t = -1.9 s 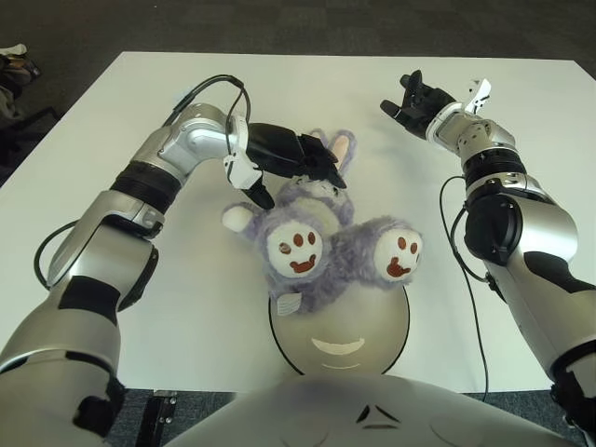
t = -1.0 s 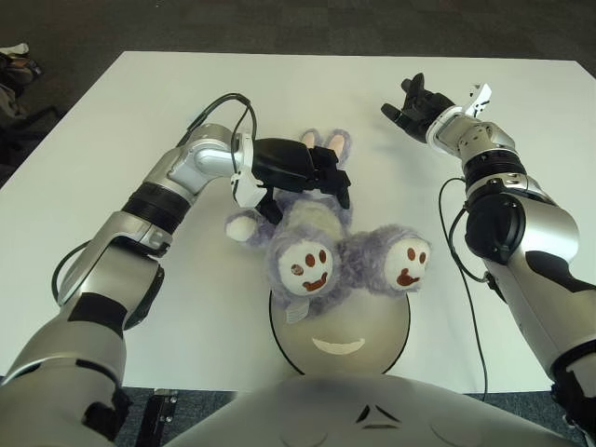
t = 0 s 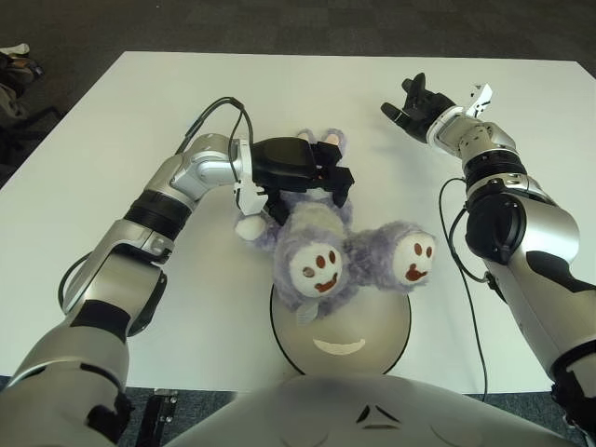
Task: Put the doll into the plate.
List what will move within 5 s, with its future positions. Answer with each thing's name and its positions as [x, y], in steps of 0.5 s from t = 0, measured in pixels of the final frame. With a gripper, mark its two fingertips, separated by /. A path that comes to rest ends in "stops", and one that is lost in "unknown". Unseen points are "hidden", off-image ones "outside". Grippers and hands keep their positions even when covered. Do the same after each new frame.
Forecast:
purple plush rabbit doll: [327, 241] [328, 242] [329, 243] [331, 242] [331, 238] [330, 234] [329, 229] [330, 231] [329, 237] [328, 238] [329, 244]
left gripper: [283, 224]/[339, 207] [284, 225]/[332, 210] [282, 228]/[331, 211] [278, 226]/[334, 215] [274, 223]/[338, 216] [273, 221]/[336, 213] [273, 219]/[331, 208] [279, 220]/[337, 212] [279, 220]/[340, 214] [279, 220]/[341, 215] [280, 220]/[341, 219]

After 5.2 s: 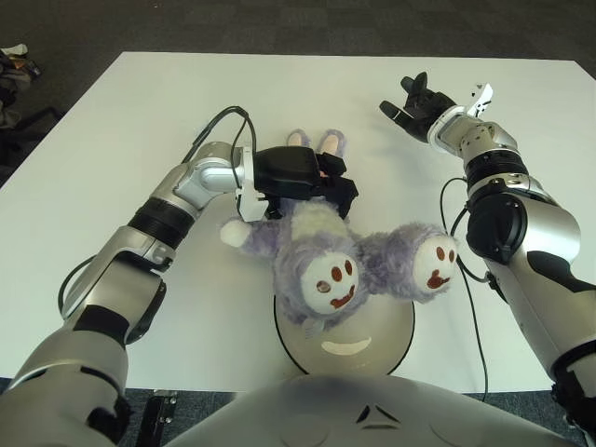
purple plush rabbit doll: [330, 247] [330, 234] [332, 228] [332, 243] [333, 261] [333, 284] [336, 293] [340, 295] [346, 295] stops
left gripper: [280, 221]/[342, 219] [275, 206]/[343, 206] [270, 198]/[345, 200] [267, 216]/[339, 207] [266, 233]/[336, 220] [268, 239]/[337, 240] [270, 240]/[340, 244] [272, 241]/[347, 243] [282, 243]/[365, 230] [293, 247]/[379, 214] [302, 247]/[384, 201]

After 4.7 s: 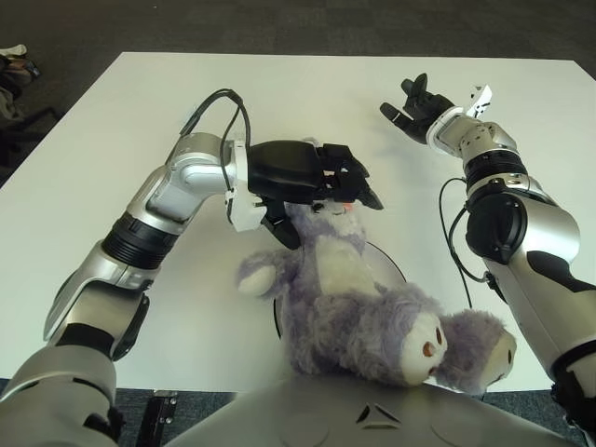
left gripper: [296, 248]/[381, 208] [305, 247]/[386, 197] [287, 200]/[354, 145] [276, 173]/[320, 118] [266, 151]/[285, 98] [258, 132]/[256, 83] [252, 129]/[249, 91] [248, 129]/[244, 100] [250, 135]/[248, 113] [251, 145]/[250, 125] [250, 155]/[249, 134]
right gripper: [381, 105]/[425, 74] [380, 104]/[424, 74] [380, 104]/[423, 72] [385, 104]/[418, 73] [391, 105]/[412, 75] [394, 107]/[406, 79] [385, 109]/[397, 95] [382, 122]/[394, 112] [387, 136]/[397, 126] [397, 143]/[404, 135] [408, 149]/[412, 142]

